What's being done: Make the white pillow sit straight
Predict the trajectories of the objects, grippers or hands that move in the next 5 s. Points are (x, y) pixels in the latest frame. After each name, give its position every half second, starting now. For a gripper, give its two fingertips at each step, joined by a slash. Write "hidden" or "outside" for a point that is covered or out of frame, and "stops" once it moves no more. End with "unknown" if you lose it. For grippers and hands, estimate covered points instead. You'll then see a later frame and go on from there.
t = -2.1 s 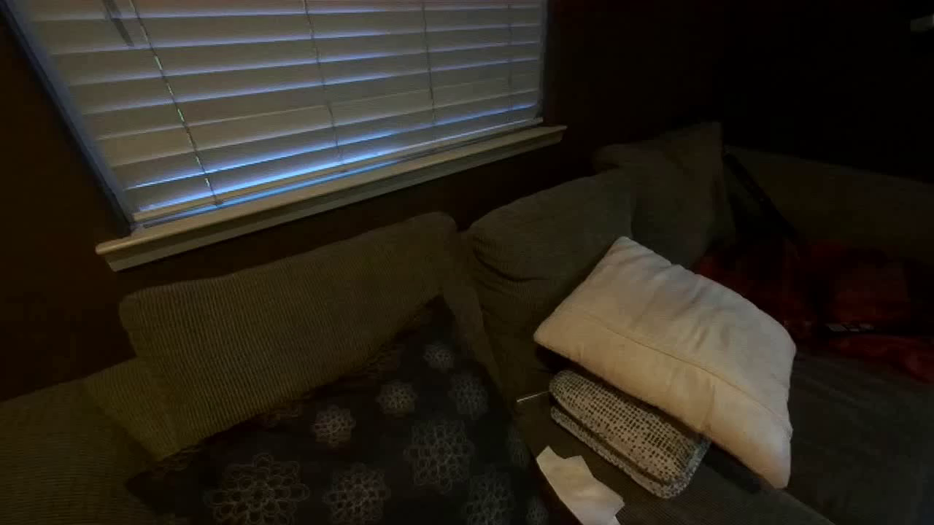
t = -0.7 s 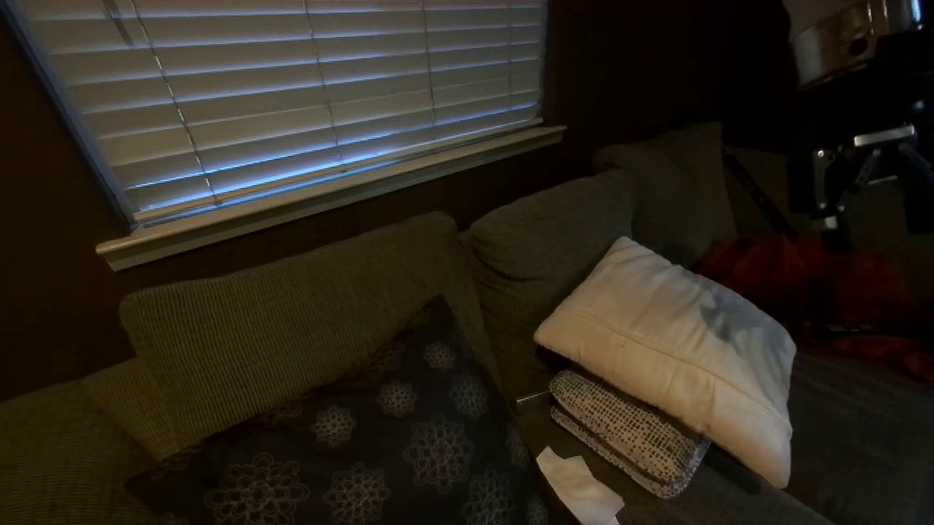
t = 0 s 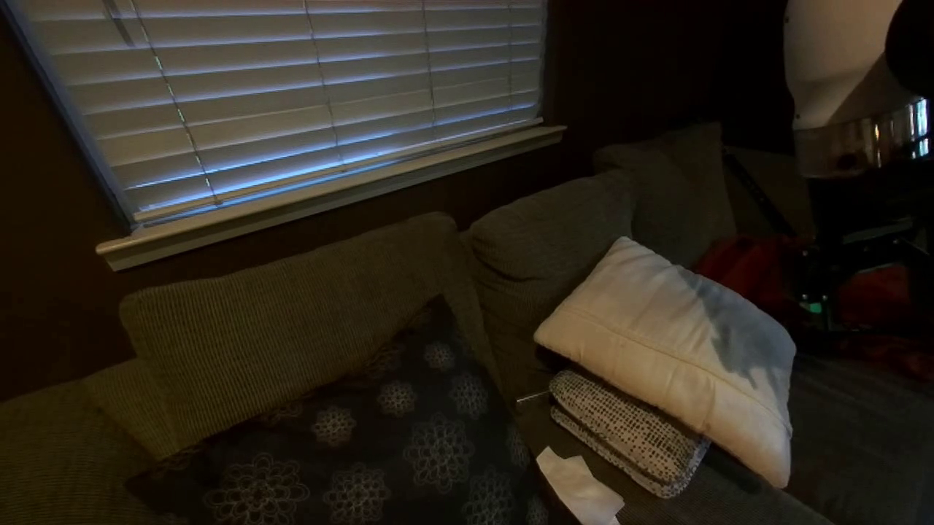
gripper: (916, 303)/(825, 324) (917, 315)/(827, 336) (916, 317)/(827, 339) (848, 333)/(775, 352) (825, 364)/(757, 376) (880, 408)/(802, 418) (874, 420)/(796, 430) (863, 414)/(787, 426) (821, 425)/(752, 438) (815, 440)/(749, 451) (787, 437)/(726, 446)

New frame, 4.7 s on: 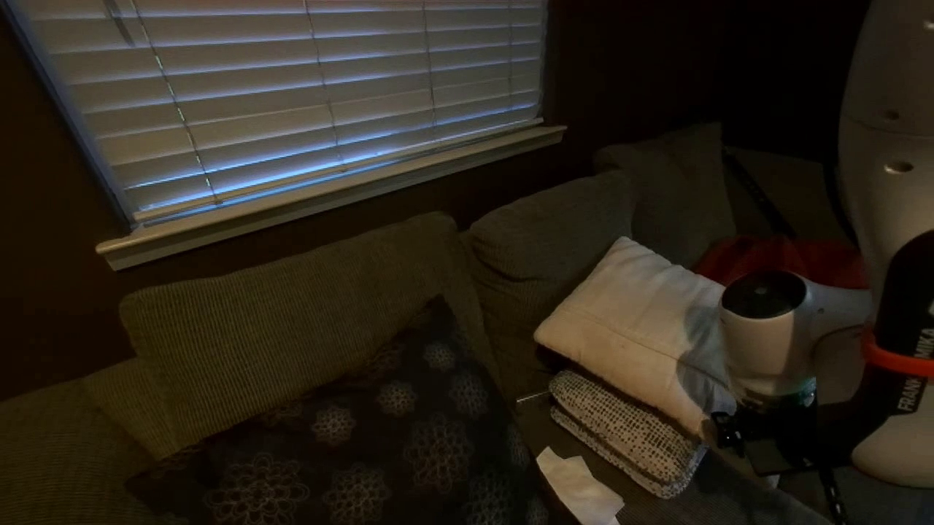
white embroidered pillow: (682, 346) (679, 346) (680, 346) (681, 346) (686, 340) (689, 326) (692, 309) (697, 297) (700, 302) (700, 299) (687, 287)
gripper: (804, 439)/(740, 449) (774, 435)/(716, 447) (777, 450)/(724, 465) (768, 453)/(739, 463) (780, 445)/(770, 448) (816, 392)/(808, 395) (824, 318)/(815, 322) (841, 261)/(832, 264) (847, 262)/(837, 266) (843, 229)/(834, 233) (784, 176)/(776, 182)

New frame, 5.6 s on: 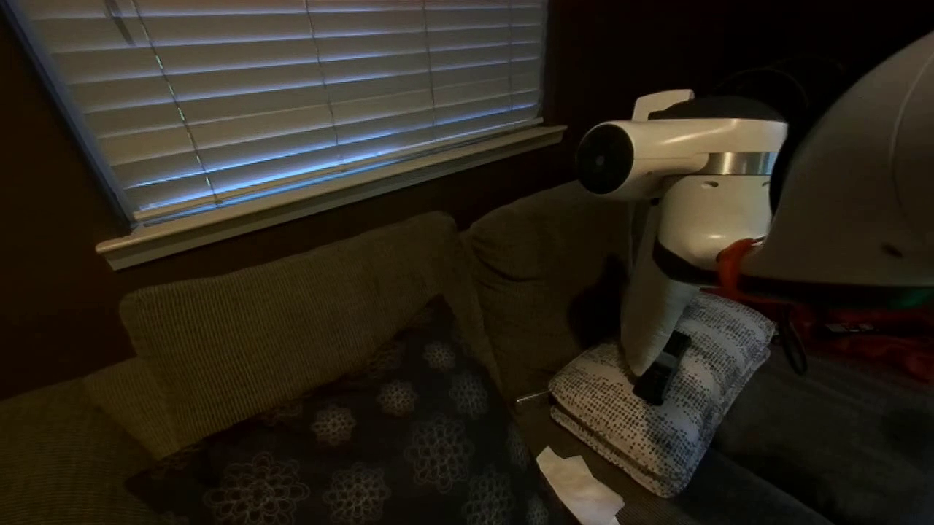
white embroidered pillow: (670, 271) (642, 267) (616, 262) (604, 256) (593, 250) stops
gripper: (699, 162)/(693, 168) (631, 164)/(626, 169) (583, 172)/(580, 177) (559, 166)/(557, 172) (541, 177)/(541, 182) (533, 174)/(534, 190) (524, 163)/(523, 200) (524, 140)/(513, 186) (550, 134)/(527, 180) (584, 144)/(553, 187) (635, 168)/(602, 207)

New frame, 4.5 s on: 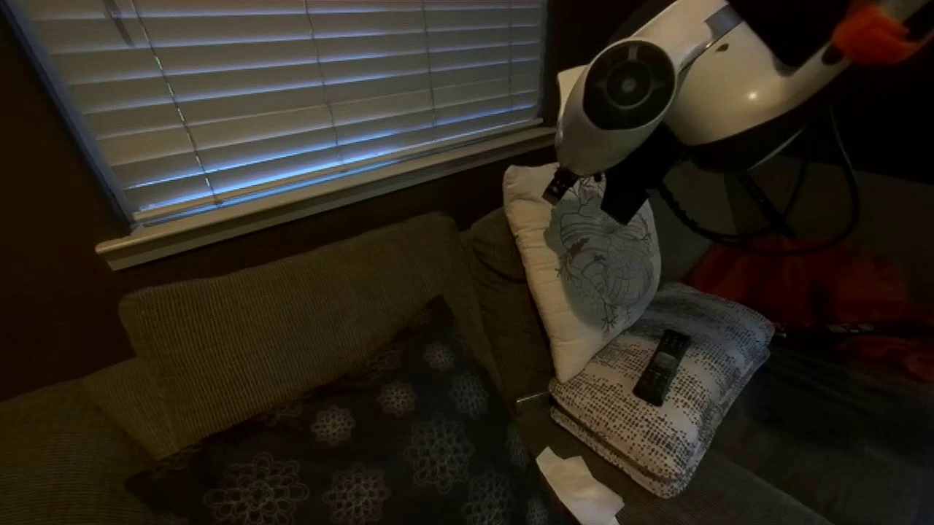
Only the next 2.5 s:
gripper: (587, 145)/(556, 187) (639, 170)/(606, 209) (719, 193)/(678, 229) (778, 183)/(727, 217) (764, 181)/(724, 214) (767, 191)/(733, 224)

